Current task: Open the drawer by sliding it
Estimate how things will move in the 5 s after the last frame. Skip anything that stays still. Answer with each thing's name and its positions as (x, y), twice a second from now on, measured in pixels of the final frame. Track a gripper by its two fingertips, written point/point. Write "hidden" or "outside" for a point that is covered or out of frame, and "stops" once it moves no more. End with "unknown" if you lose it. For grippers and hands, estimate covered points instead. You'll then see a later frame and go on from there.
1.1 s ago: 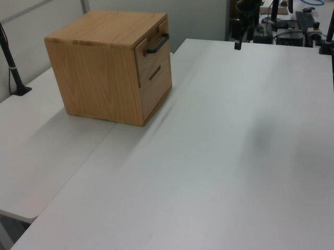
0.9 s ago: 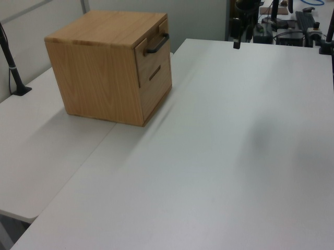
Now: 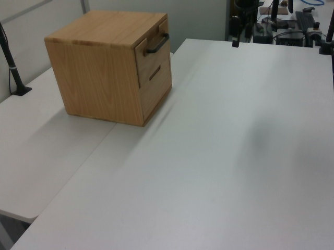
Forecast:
wooden drawer with black handle: (125, 48) (125, 48) (125, 48) (125, 48) (125, 48) (125, 48) (125, 49) (142, 51) (170, 54) (179, 56) (180, 56)
gripper: (247, 38)/(236, 47) (245, 45)/(233, 53) (212, 46)/(192, 42) (183, 37)/(167, 22) (169, 47)/(155, 35) (161, 48)/(158, 45) (161, 47)/(158, 45) (181, 48)/(178, 46) (211, 50)/(208, 48) (229, 48)/(219, 43) (252, 44)/(231, 41)

